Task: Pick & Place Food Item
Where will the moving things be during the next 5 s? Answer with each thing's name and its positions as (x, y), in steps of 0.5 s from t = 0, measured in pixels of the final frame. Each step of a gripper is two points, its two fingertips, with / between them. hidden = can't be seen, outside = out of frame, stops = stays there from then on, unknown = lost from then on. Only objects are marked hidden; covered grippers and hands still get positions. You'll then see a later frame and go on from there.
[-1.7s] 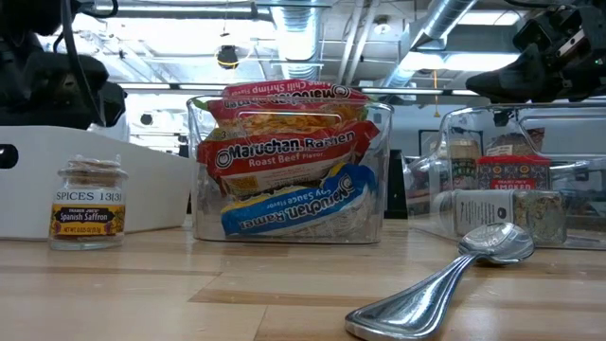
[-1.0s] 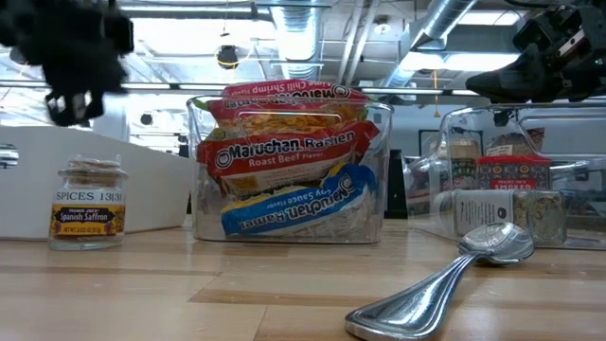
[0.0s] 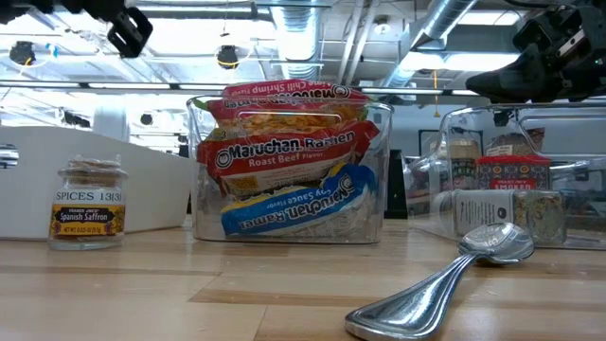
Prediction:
clear bin of ramen packets: (290, 166) (290, 166) (290, 166) (290, 166) (290, 166) (290, 166) (290, 166) (293, 165) (307, 164) (313, 163) (317, 162)
robot's left gripper: outside (215, 45)/(215, 44) (221, 77)/(221, 77) (214, 111)/(214, 111) (214, 144)/(214, 144) (238, 144)/(238, 144) (232, 168)/(232, 168) (250, 152)/(250, 152) (254, 146)/(254, 146) (257, 140)/(257, 140) (272, 127)/(272, 127)

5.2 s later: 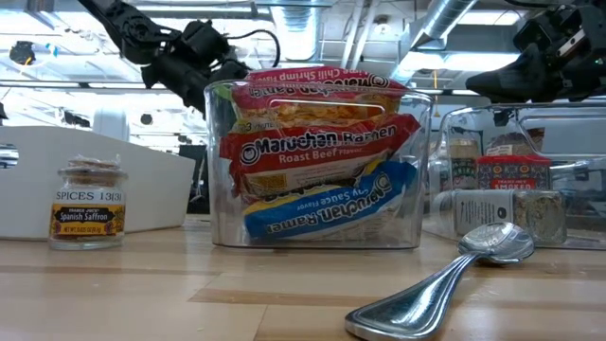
robot's left gripper: (264, 136)/(264, 136) (241, 196)/(241, 196) (225, 210)/(225, 210) (221, 214)/(221, 214) (218, 215)/(218, 215) (216, 216)/(216, 216) (219, 219)/(219, 219) (219, 219)/(219, 219) (226, 211)/(226, 211) (262, 152)/(262, 152) (265, 164)/(265, 164)

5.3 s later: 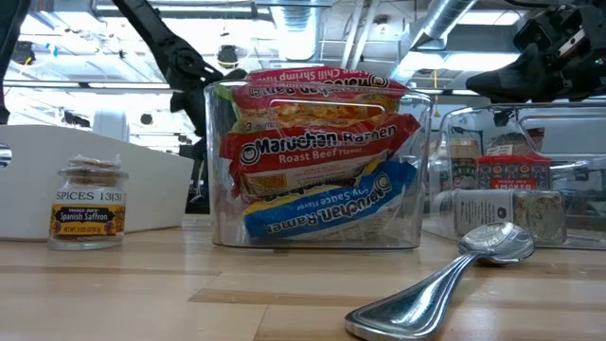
robot's left gripper: (259, 193)/(259, 193) (261, 203)/(260, 203) (269, 199)/(265, 200) (266, 204)/(260, 206) (264, 215)/(258, 218) (258, 218)/(253, 220) (255, 220)/(250, 221) (254, 221)/(251, 222) (258, 220)/(257, 220) stops

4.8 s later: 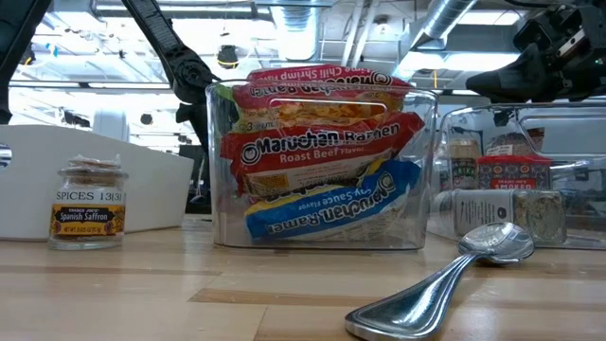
metal spoon: hidden hidden hidden hidden (247, 196) (244, 152) (230, 112) (175, 87) (117, 78) hidden hidden
robot's left gripper: (258, 219)/(258, 219) (250, 219)/(250, 219) (246, 207)/(246, 207) (244, 207)/(244, 207) (246, 198)/(246, 198) (248, 155)/(248, 155) (226, 102)/(227, 100) (176, 69)/(176, 67) (130, 83)/(130, 82) (71, 154)/(72, 153) (92, 165)/(93, 164)

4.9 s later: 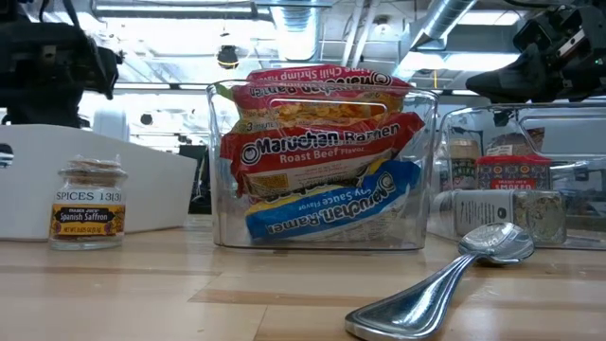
robot's left gripper: (87, 166)/(87, 165) (96, 165)/(97, 164) (86, 168)/(88, 165) (86, 169)/(89, 164) (95, 159)/(98, 153) (155, 14)/(155, 12) outside outside outside outside outside

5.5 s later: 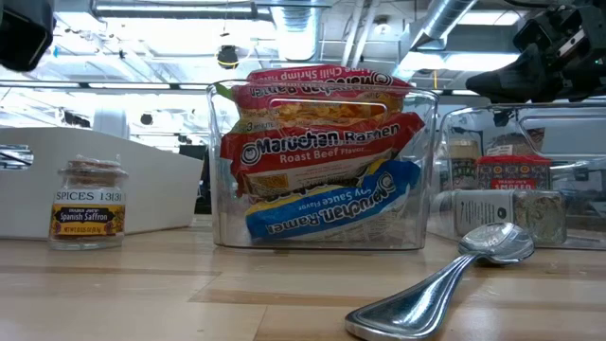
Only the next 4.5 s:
white plastic bin: (88, 184) (95, 185) (103, 185) (114, 187) (116, 188) (116, 188) (116, 188) (133, 188) stops
robot's left gripper: outside (29, 187)/(29, 187) (78, 205)/(78, 205) (117, 189)/(117, 189) (119, 89)/(119, 89) outside outside (1, 199)/outside outside outside

